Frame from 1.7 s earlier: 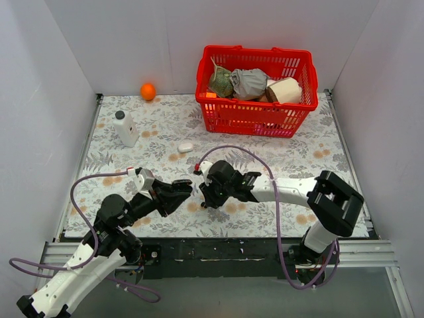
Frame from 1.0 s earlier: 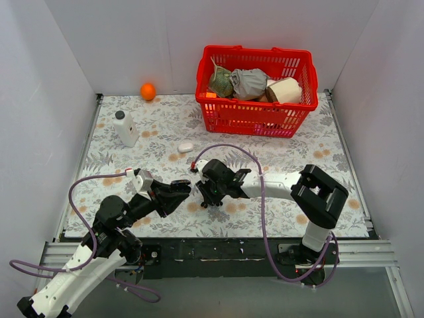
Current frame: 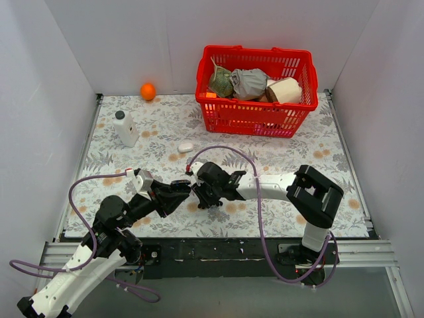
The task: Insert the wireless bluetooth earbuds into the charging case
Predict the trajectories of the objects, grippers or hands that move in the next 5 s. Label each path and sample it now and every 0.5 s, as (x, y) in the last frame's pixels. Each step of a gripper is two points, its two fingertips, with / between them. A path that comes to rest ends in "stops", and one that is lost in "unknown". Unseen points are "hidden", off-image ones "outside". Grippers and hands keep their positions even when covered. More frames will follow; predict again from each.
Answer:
black charging case: (181, 185) (181, 185) (181, 185) (181, 185) (181, 185) (182, 185) (182, 185) (182, 185) (185, 185) (202, 187) (209, 188)
black earbud: (201, 206) (207, 199) (211, 194) (212, 194) (213, 194) (213, 194) (213, 194) (212, 195) (215, 169) (225, 171) (223, 189)
robot's left gripper: (185, 188)/(189, 193) (185, 188)/(189, 193) (185, 188)/(189, 193) (185, 188)/(189, 193) (185, 188)/(189, 193) (185, 188)/(189, 193) (185, 188)/(189, 193) (185, 188)/(189, 193) (187, 188)/(190, 193) (210, 191)/(211, 198) (214, 193)/(213, 200)
robot's right gripper: (201, 204)/(205, 199) (201, 203)/(201, 203) (211, 192)/(213, 190) (213, 190)/(217, 187) (213, 190)/(217, 187) (212, 193)/(217, 189) (211, 195)/(216, 192) (211, 194)/(211, 194) (217, 175)/(217, 175) (229, 180)/(229, 180) (226, 191)/(226, 191)

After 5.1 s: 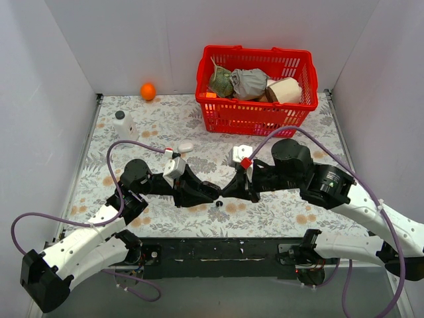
black charging case: (211, 189) (209, 187) (208, 185) stops
robot's right gripper: (221, 193)/(221, 193) (213, 193)/(213, 193) (214, 187)/(214, 187) (213, 186)/(213, 186) (212, 186)/(212, 184) (211, 184)/(213, 180) (212, 182)/(212, 181) (212, 182)/(212, 182) (211, 187)/(211, 187) (212, 189)/(213, 182) (223, 172)/(227, 165)

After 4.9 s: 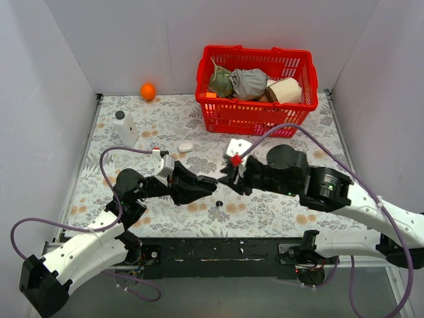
black charging case: (207, 182) (198, 188) (193, 192) (192, 193) (191, 193) (191, 194) stops
robot's left gripper: (211, 184)/(212, 192) (201, 191)/(202, 198) (198, 193)/(199, 201) (196, 194)/(197, 202) (196, 195)/(197, 202) stops
robot's right gripper: (218, 178)/(220, 171) (228, 189)/(232, 184) (224, 204)/(228, 200) (223, 203)/(223, 203) (223, 202)/(223, 202) (219, 198)/(219, 198) (216, 189)/(221, 185) (209, 203)/(215, 196) (210, 205)/(216, 198) (208, 209)/(213, 202) (209, 208)/(214, 202)

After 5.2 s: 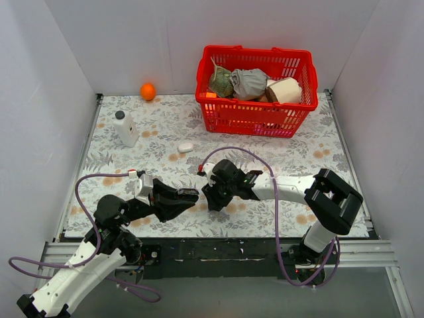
black charging case: (188, 193) (188, 193) (188, 193) (188, 193) (189, 193) (196, 191) stops
robot's left gripper: (193, 195)/(195, 201) (193, 195)/(195, 201) (193, 195)/(195, 201) (193, 195)/(195, 201) (193, 195)/(195, 202) (200, 193)/(202, 199) (206, 196)/(206, 203) (206, 200)/(206, 208) (205, 201)/(205, 209) (203, 198)/(204, 206) (203, 196)/(204, 204)
robot's right gripper: (209, 208)/(214, 201) (211, 205)/(215, 200) (216, 201)/(219, 198) (219, 200)/(220, 199) (223, 199)/(223, 199) (213, 193)/(213, 193) (209, 204)/(209, 204) (198, 204)/(198, 204) (195, 195)/(195, 195) (192, 193)/(192, 193) (191, 192)/(191, 192)

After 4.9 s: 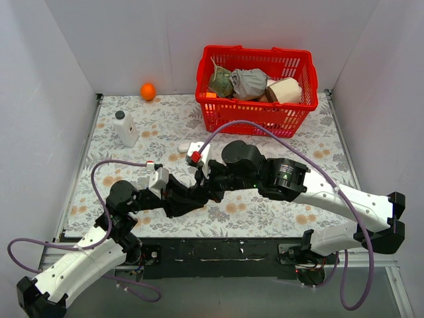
robot's right gripper: (191, 192)/(191, 192) (191, 189)/(191, 189) (193, 186)/(193, 186) (195, 186)/(195, 186) (194, 189)/(194, 189) (191, 187)/(191, 187) (190, 188)/(190, 188) (191, 189)/(191, 189) (192, 192)/(194, 186) (193, 192)/(195, 187) (193, 193)/(197, 182)

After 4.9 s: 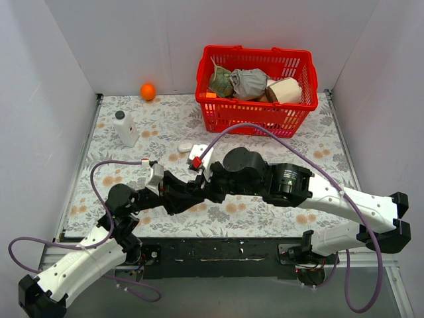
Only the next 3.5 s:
black charging case: (194, 189) (196, 188) (196, 191) (198, 186) (205, 180) (206, 174) stops
robot's left gripper: (203, 192)/(204, 198) (202, 191)/(203, 198) (202, 191)/(202, 198) (202, 191)/(203, 198) (208, 181)/(212, 181) (208, 176)/(213, 176) (196, 171)/(211, 170) (161, 160)/(182, 150)
robot's right gripper: (193, 191)/(195, 186) (210, 163)/(212, 161) (200, 174)/(200, 174) (198, 183)/(198, 183) (233, 177)/(235, 176) (238, 188)/(239, 187) (237, 188)/(239, 187) (237, 186)/(241, 184)

